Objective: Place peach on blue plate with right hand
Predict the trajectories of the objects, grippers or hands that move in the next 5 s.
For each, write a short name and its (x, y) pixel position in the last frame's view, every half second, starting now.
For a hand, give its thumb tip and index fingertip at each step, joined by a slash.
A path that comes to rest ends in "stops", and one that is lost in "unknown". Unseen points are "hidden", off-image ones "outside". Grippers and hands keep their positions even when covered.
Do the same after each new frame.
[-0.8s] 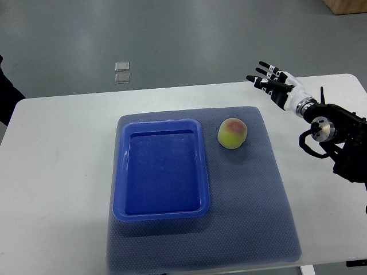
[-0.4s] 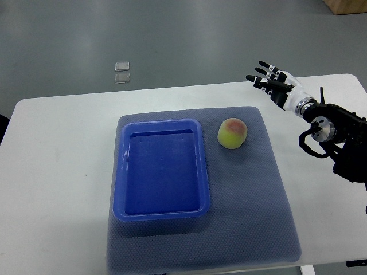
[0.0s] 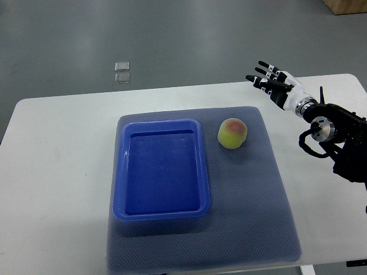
yellow-red peach: (232, 133) (232, 133) (232, 133) (232, 133) (232, 133) (232, 133) (232, 133) (233, 135) (233, 136) (203, 118) (171, 142)
five-fingered robot hand: (247, 77)/(259, 62) (249, 77)/(262, 62) (247, 79)/(259, 64) (246, 80)/(257, 64) (244, 97)/(242, 79) (242, 118)/(224, 99) (239, 140)/(206, 119) (244, 141)/(215, 124) (246, 143)/(221, 128) (217, 126)/(192, 110) (185, 149)/(158, 134)

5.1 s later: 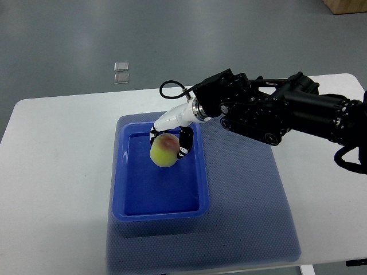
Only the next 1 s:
yellow-red peach: (165, 150) (164, 154) (164, 158)
five-fingered robot hand: (179, 157)/(151, 142) (196, 118)/(181, 94) (214, 79)/(210, 46)

